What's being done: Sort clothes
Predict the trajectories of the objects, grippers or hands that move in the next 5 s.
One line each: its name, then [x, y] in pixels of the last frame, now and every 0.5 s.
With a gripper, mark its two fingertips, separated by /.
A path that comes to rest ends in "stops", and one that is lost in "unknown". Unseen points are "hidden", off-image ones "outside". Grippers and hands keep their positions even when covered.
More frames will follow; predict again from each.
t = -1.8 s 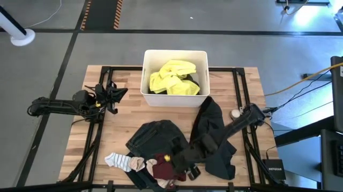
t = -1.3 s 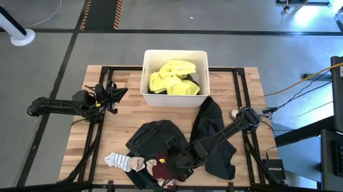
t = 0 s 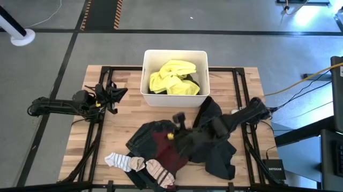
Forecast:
maroon garment: [169, 151] [171, 90] [182, 59] [181, 72] [181, 81] stops
pink striped sock: [160, 173] [160, 173] [160, 173] [160, 173] [160, 173] [160, 173] [160, 173] [160, 174] [159, 165] [156, 150] [165, 101]
robot's right gripper: [169, 135]/[169, 135] [179, 86]/[179, 86] [190, 49]/[190, 48] [182, 60]/[184, 56] [171, 100]/[172, 90] [165, 156]/[162, 146] [157, 164]/[155, 155] [157, 168]/[155, 160] [157, 163]/[156, 163] [158, 147]/[158, 146] [170, 99]/[170, 99]

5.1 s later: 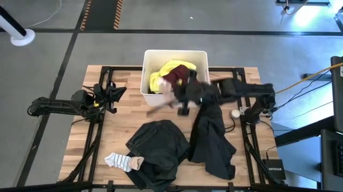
pink striped sock: [167, 91] [173, 66] [168, 65] [155, 84] [155, 89] stops
small beige-pink sock: [136, 163] [136, 163] [136, 163] [136, 163] [136, 163] [136, 163] [136, 162] [137, 158] [146, 136] [165, 96] [182, 68]
robot's right gripper: [171, 90]/[171, 90] [176, 62]/[177, 61] [171, 65]/[173, 62] [160, 88]/[163, 80] [150, 134]/[148, 124] [146, 162]/[143, 153] [142, 164]/[139, 155] [141, 158]/[141, 157] [147, 131]/[147, 131] [169, 73]/[169, 73] [185, 64]/[185, 63]

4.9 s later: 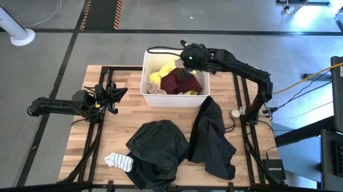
small beige-pink sock: [180, 64] [188, 85] [188, 86] [188, 86] [188, 86] [188, 86] [188, 86] [188, 86] [188, 86] [188, 86] hidden
dark navy garment: [212, 140] [212, 140] [212, 140] [212, 140] [212, 140] [211, 138] [208, 138] [205, 140] [187, 114] [190, 66] [179, 70]
robot's right gripper: [183, 62]/[184, 61] [191, 75]/[196, 68] [196, 111]/[200, 101] [206, 132]/[210, 123] [202, 140]/[207, 133] [202, 134]/[207, 129] [200, 135]/[201, 134] [196, 135]/[197, 134] [195, 111]/[195, 110] [197, 51]/[198, 50] [176, 57]/[177, 56]

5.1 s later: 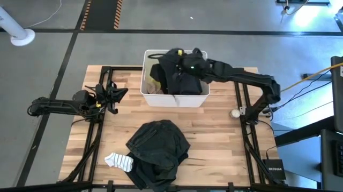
white striped sock: [119, 162] [119, 162] [119, 162] [119, 162] [119, 162] [119, 162] [119, 162] [122, 162] [124, 162] [130, 158] [150, 142]
robot's left gripper: [127, 89]/[128, 89] [127, 89]/[127, 89] [128, 90]/[128, 91] [131, 98]/[131, 98] [148, 117]/[148, 117] [132, 137]/[132, 137] [119, 154]/[119, 154] [121, 153]/[121, 159] [120, 161]/[120, 162] [127, 157]/[127, 157] [143, 139]/[143, 139]
robot's right gripper: [176, 61]/[178, 59] [179, 69]/[183, 63] [184, 104]/[185, 95] [186, 147]/[185, 138] [184, 151]/[186, 142] [182, 142]/[186, 133] [182, 142]/[186, 133] [182, 141]/[186, 133] [181, 144]/[185, 136] [178, 154]/[180, 144] [165, 149]/[166, 139]

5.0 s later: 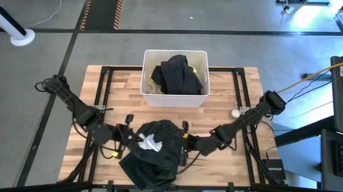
white striped sock: [150, 142] [158, 138] [159, 128] [162, 102] [163, 82] [160, 87] [157, 91] stops
dark denim jeans: [157, 154] [157, 154] [157, 154] [157, 154] [157, 154] [157, 154] [157, 154] [155, 154] [152, 154] [147, 150] [150, 147]
robot's left gripper: [143, 139]/[143, 139] [153, 136]/[153, 136] [155, 137]/[155, 138] [145, 122]/[145, 129] [141, 126]/[141, 132] [138, 133]/[138, 139] [139, 138]/[139, 143] [145, 139]/[145, 144] [148, 140]/[148, 145] [158, 142]/[158, 146] [156, 140]/[156, 145]
robot's right gripper: [165, 149]/[166, 139] [158, 145]/[160, 135] [159, 137]/[159, 136] [172, 106]/[172, 106] [165, 78]/[167, 76] [169, 95]/[173, 86] [189, 154]/[188, 144] [175, 164]/[174, 152] [170, 157]/[168, 146] [158, 151]/[156, 140] [161, 141]/[161, 139]

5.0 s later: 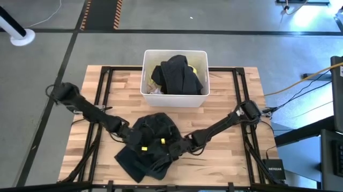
dark denim jeans: [150, 147] [161, 141] [165, 109] [184, 56] [190, 68] [193, 76] [193, 75] [193, 75] [193, 74] [190, 72] [187, 69]
robot's left gripper: [156, 140]/[156, 145] [140, 120]/[140, 126] [136, 107]/[137, 112] [136, 102]/[138, 107] [140, 89]/[143, 95] [152, 73]/[154, 79] [170, 63]/[172, 68] [169, 61]/[171, 66] [170, 62]/[172, 67] [170, 63]/[172, 68] [166, 63]/[168, 68]
robot's right gripper: [161, 141]/[161, 139] [166, 126]/[167, 124] [172, 78]/[174, 76] outside [187, 15]/[189, 13] [174, 64]/[177, 58] [185, 66]/[188, 53] [219, 84]/[227, 75] [217, 98]/[224, 90] [204, 76]/[212, 67] [179, 70]/[186, 61]

